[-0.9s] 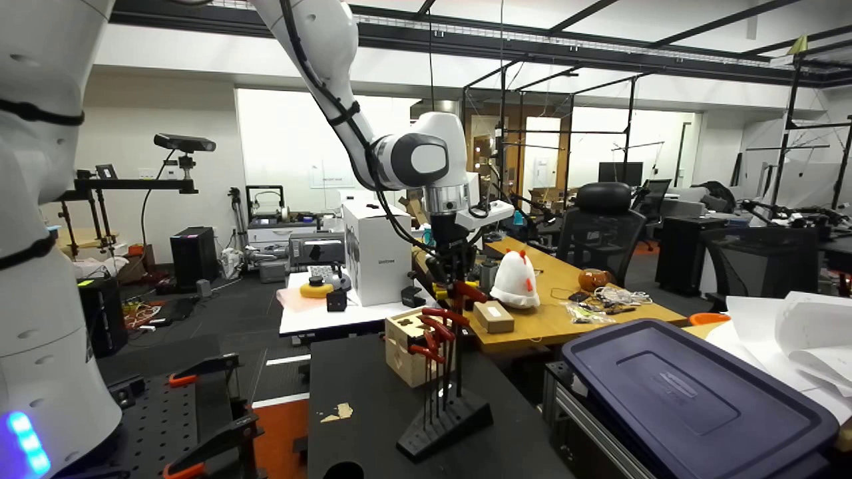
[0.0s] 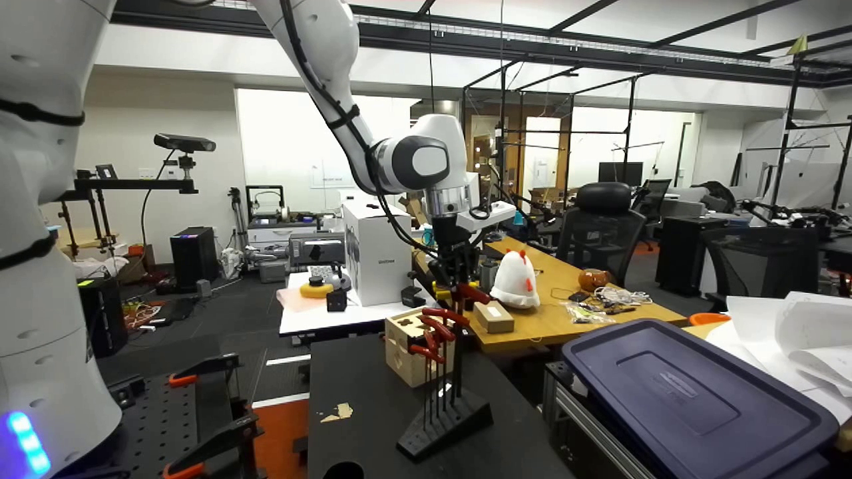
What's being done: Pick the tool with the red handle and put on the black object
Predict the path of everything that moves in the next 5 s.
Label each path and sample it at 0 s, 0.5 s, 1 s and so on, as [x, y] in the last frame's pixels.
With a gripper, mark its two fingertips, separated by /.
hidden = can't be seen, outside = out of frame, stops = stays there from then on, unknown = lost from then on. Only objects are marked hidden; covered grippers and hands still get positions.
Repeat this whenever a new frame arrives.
gripper: [465, 297]/[459, 301] [466, 297]/[459, 301] [465, 296]/[458, 300] [464, 296]/[457, 300] [463, 296]/[456, 300] [461, 295]/[454, 299] [458, 295]/[450, 299] [452, 294]/[444, 298] [448, 300]/[440, 304] stops

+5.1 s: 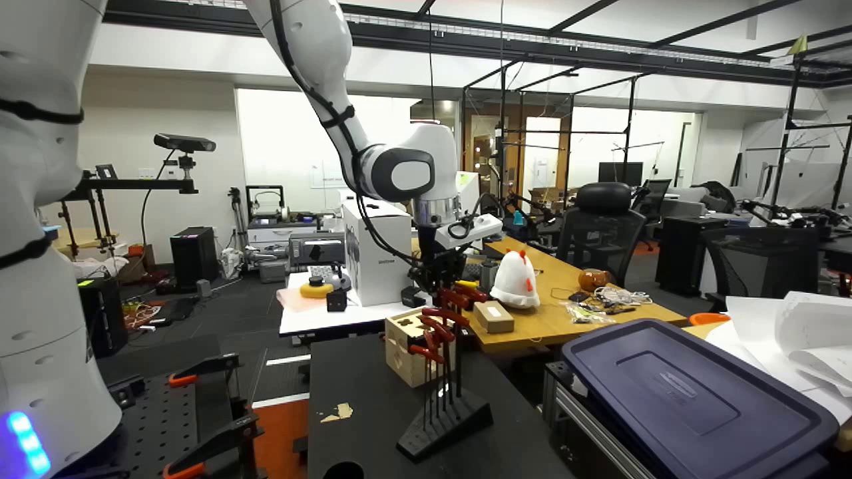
gripper: [447, 302]/[439, 305] [445, 301]/[438, 305] [448, 298]/[435, 307] [449, 294]/[424, 311] [447, 284]/[415, 296] [441, 238]/[404, 246] [438, 209]/[396, 210] [445, 191]/[402, 191] [449, 186]/[413, 189] [452, 188]/[422, 193] [451, 192]/[423, 196]

